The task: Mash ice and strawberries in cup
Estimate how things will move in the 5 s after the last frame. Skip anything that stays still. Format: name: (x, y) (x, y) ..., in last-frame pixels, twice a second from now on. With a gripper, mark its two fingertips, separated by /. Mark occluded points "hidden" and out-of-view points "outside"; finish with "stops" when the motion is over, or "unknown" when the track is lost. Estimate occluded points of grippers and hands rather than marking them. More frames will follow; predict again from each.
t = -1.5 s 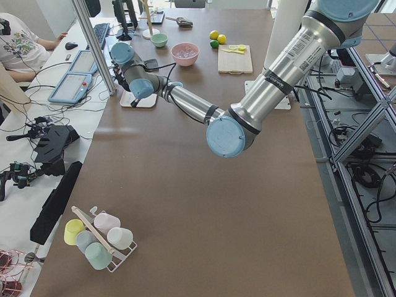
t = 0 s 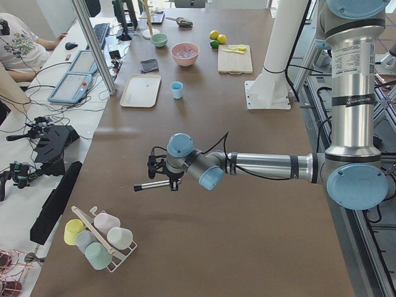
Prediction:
steel muddler with black tip: (157, 184) (162, 186) (168, 188) stops
robot's left gripper: (172, 185)/(172, 180) (179, 190)/(180, 184) (181, 189)/(182, 184) (179, 186)/(181, 168) (153, 158)/(155, 140) (125, 162)/(130, 143) (112, 173)/(118, 152) (128, 183)/(133, 162) (146, 200)/(150, 178) (150, 200)/(154, 178) (149, 200)/(154, 179)

